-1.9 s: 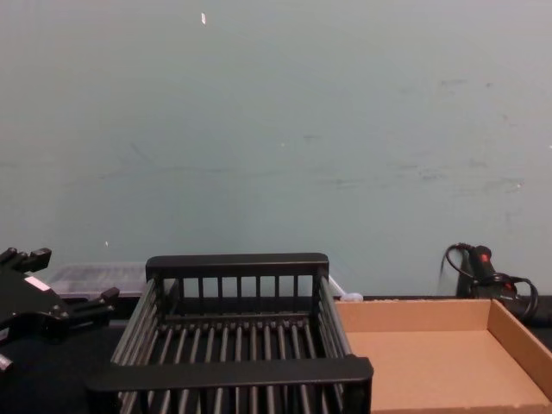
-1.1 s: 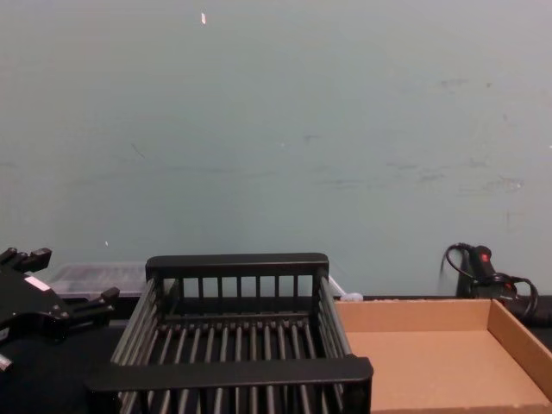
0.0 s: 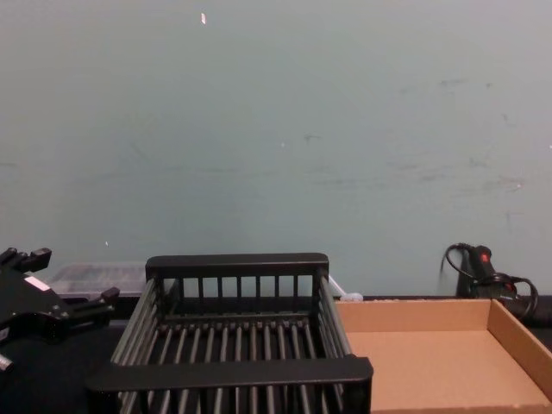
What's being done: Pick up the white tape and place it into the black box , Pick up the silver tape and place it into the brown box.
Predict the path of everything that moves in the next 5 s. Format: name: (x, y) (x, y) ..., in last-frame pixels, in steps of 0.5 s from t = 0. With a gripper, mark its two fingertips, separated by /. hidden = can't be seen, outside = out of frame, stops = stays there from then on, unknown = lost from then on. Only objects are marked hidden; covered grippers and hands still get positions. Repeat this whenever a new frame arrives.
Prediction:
silver tape roll: hidden hidden hidden hidden (547, 382) (524, 348) (507, 353) (507, 377) (506, 387) stops
right gripper: outside outside outside outside outside (530, 331)/(538, 323) (511, 336)/(521, 328) (508, 338)/(527, 326) (500, 342)/(542, 321) (493, 345)/(549, 319) (488, 351)/(547, 323)

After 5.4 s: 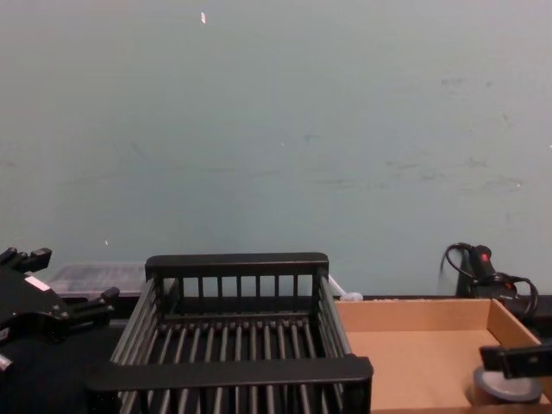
right gripper: (484, 359)/(547, 328) (485, 379)/(544, 347) (489, 401)/(546, 376) (492, 412)/(549, 397) outside outside outside outside outside outside outside

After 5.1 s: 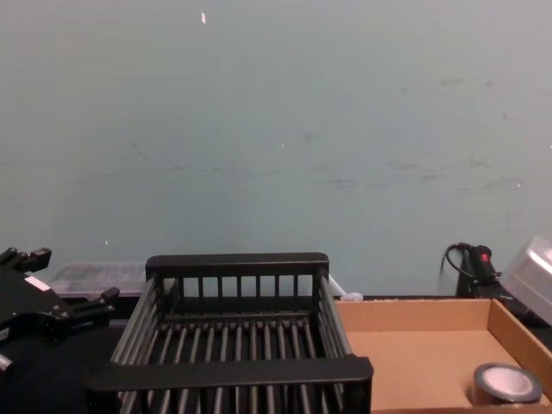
white tape roll: hidden hidden hidden hidden hidden (457, 351) (406, 316) (355, 307) (305, 298) (252, 333) (215, 366)
right gripper: outside outside outside outside outside (466, 324)/(472, 318) (417, 291)/(423, 285) (368, 282)/(374, 275) (319, 272)/(325, 266) (303, 273)/(322, 260) (299, 275)/(331, 254)

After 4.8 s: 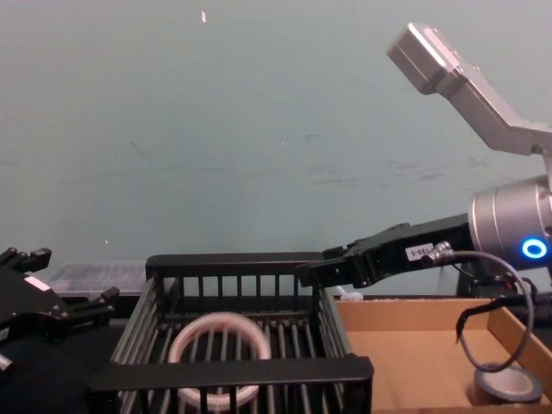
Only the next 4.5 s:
white tape roll: (219, 361) (208, 372) (197, 382) stops
right gripper: (298, 275)/(326, 257) (300, 275)/(338, 248) (301, 274)/(350, 240) (392, 267)/(450, 228) (460, 279)/(526, 239) (472, 295)/(539, 257) stops

